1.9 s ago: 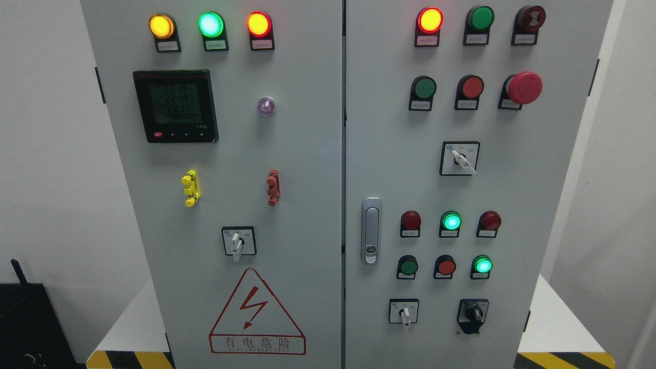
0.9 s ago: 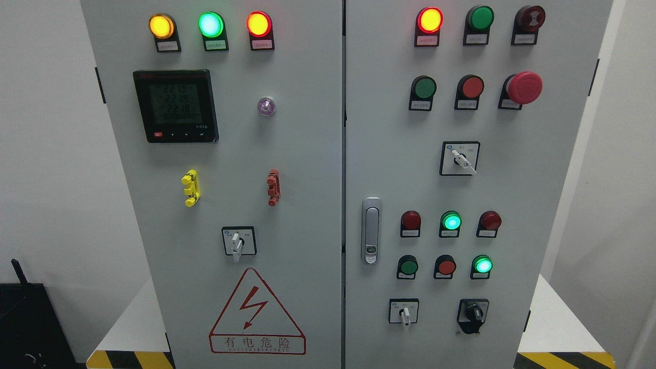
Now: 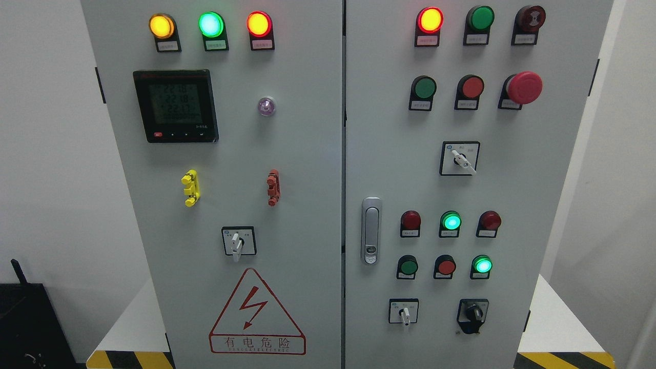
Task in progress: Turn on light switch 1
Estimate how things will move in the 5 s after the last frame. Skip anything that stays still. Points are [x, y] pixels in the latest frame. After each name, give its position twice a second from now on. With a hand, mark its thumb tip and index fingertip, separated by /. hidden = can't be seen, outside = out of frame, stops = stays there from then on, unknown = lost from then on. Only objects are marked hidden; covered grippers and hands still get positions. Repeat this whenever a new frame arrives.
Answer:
gray five-fingered robot hand: outside outside outside outside outside [244, 314]/[223, 304] [254, 298]/[232, 288] [252, 287]/[230, 278] [244, 276]/[223, 269] [240, 270]/[221, 263] [239, 265]/[220, 262]

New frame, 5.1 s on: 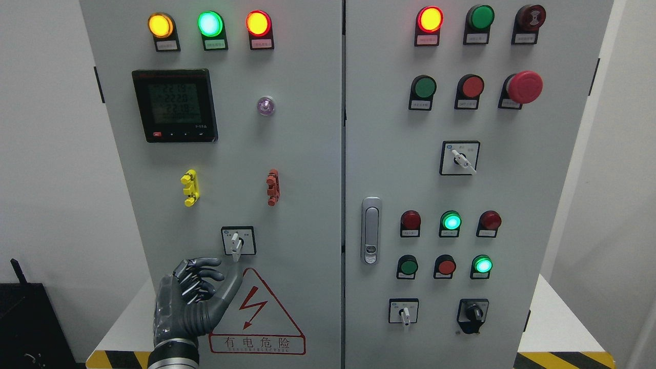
gray five-fingered robot hand: [239, 264]/[220, 261] [239, 259]/[222, 258] [241, 255]/[223, 257] [241, 254]/[223, 256] [241, 251]/[225, 254] [243, 249]/[226, 252] [246, 248]/[230, 252] stops

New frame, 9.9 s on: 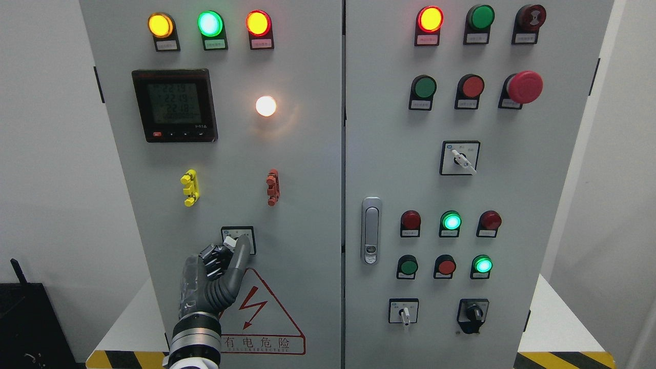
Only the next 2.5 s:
gray five-fingered robot hand: [244, 236]/[227, 247] [247, 235]/[227, 249] [239, 274]/[223, 282] [231, 313]/[219, 316] outside outside

